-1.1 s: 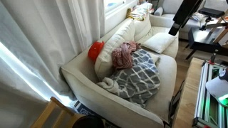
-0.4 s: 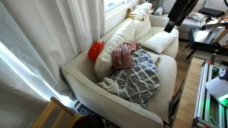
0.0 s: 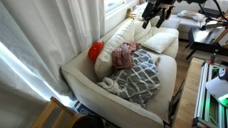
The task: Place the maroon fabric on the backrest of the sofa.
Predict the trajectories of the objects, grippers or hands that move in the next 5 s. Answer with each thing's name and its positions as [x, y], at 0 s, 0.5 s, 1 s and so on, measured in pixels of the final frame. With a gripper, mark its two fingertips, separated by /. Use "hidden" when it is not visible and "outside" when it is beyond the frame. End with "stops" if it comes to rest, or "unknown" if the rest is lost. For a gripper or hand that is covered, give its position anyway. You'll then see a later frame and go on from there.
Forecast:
maroon patterned fabric: [124, 55] [124, 55] [124, 55] [124, 55] [124, 55] [124, 55] [123, 53] [122, 50] [120, 44] [118, 41] [113, 39]
gripper: [156, 28]/[144, 28] [143, 42]/[132, 41] [137, 48]/[127, 46] [135, 49]/[125, 48] [130, 54]/[121, 54] [124, 54]/[120, 54] [123, 53]/[122, 53] [117, 39]/[116, 39] [108, 22]/[108, 22] [106, 18]/[105, 18] [93, 2]/[92, 2]

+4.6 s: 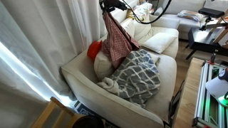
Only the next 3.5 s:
maroon patterned fabric: [118, 41] [112, 39] [106, 37] [101, 41] [95, 44] [93, 51] [99, 67] [99, 67]
red plastic hard hat: [95, 50] [91, 50] [87, 50] hidden hidden hidden hidden hidden
gripper: [104, 15]/[103, 15] outside outside outside [54, 10]/[53, 10] [50, 12]/[44, 13] [77, 2]/[66, 4] outside

